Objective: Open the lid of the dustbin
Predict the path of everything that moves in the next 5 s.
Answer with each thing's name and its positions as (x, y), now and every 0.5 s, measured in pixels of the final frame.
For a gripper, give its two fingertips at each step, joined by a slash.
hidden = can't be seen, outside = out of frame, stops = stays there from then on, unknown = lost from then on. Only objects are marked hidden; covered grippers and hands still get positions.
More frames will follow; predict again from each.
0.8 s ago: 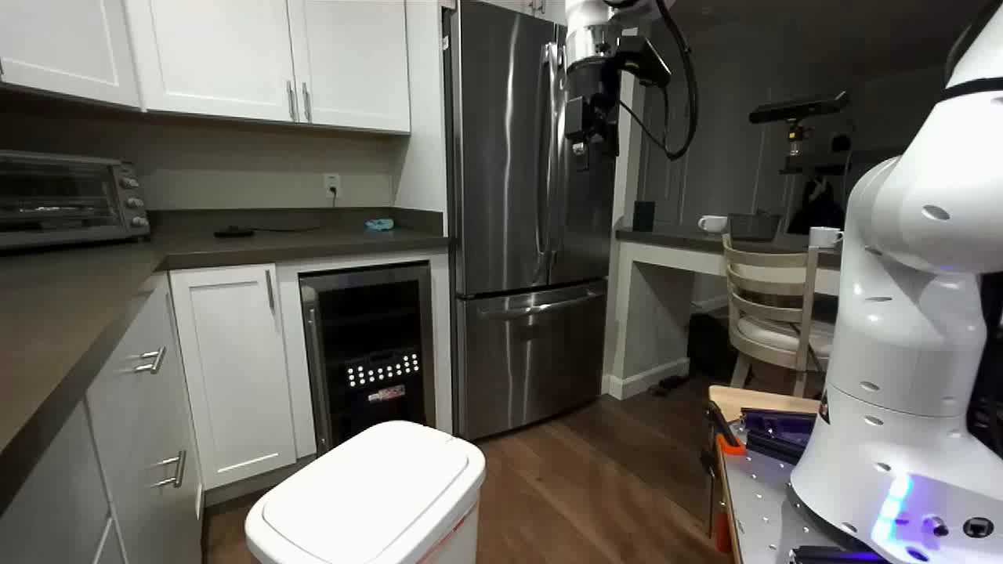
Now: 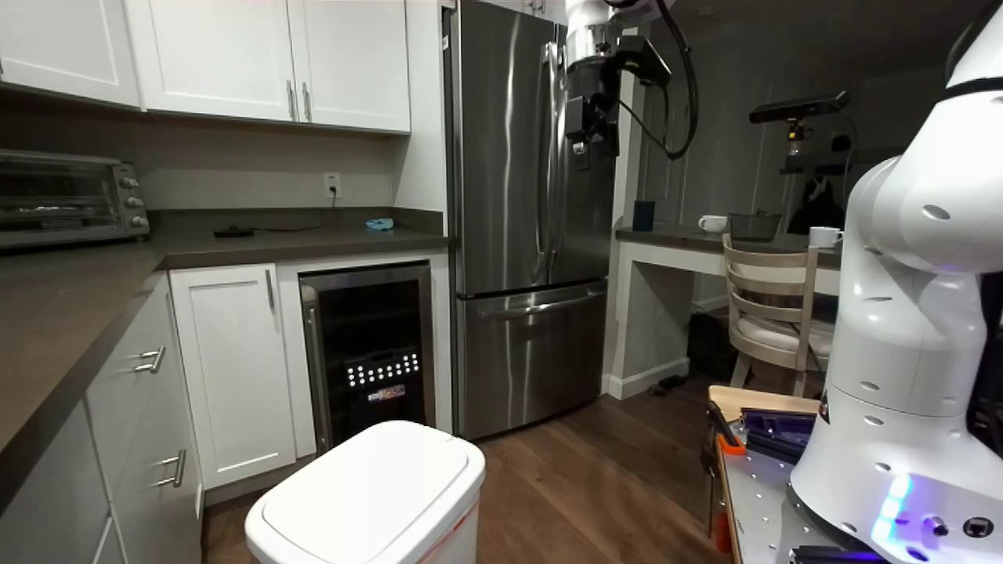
gripper: (607, 180)/(583, 172) (604, 199)/(580, 193) (564, 290)/(545, 298) (519, 356)/(505, 375) (521, 366)/(507, 380) (492, 396)/(477, 406) (472, 407)/(458, 417) (469, 417)/(454, 426) (466, 421)/(451, 430) (464, 426)/(448, 433) (473, 437)/(457, 443)

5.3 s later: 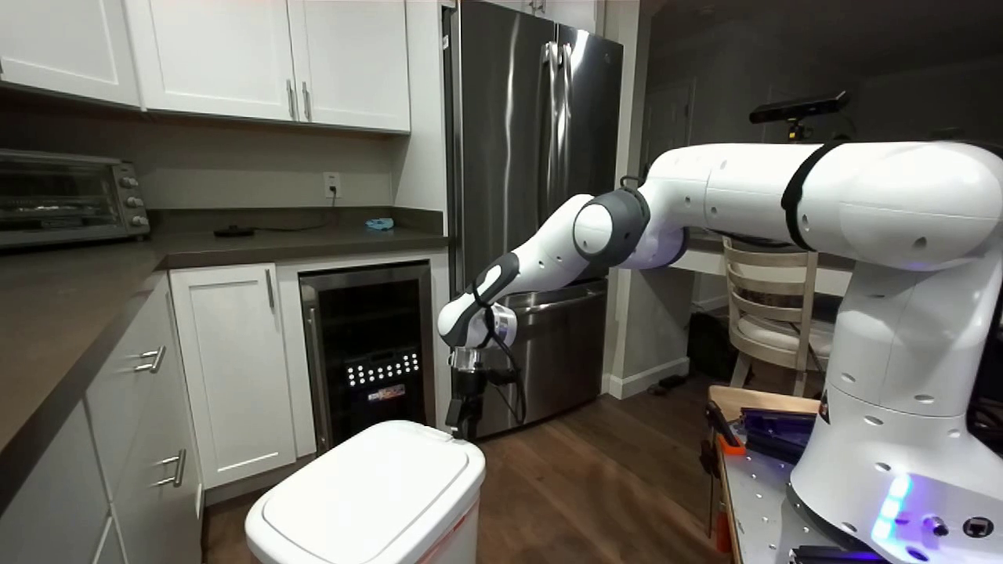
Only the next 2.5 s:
white dustbin lid: (368, 487) (368, 487) (368, 486) (366, 479) (347, 463) (312, 470)
gripper: (472, 440)/(458, 447) (465, 441)/(452, 449) (457, 436)/(444, 446) (460, 436)/(449, 448) (448, 409)/(437, 417) (464, 385)/(453, 385)

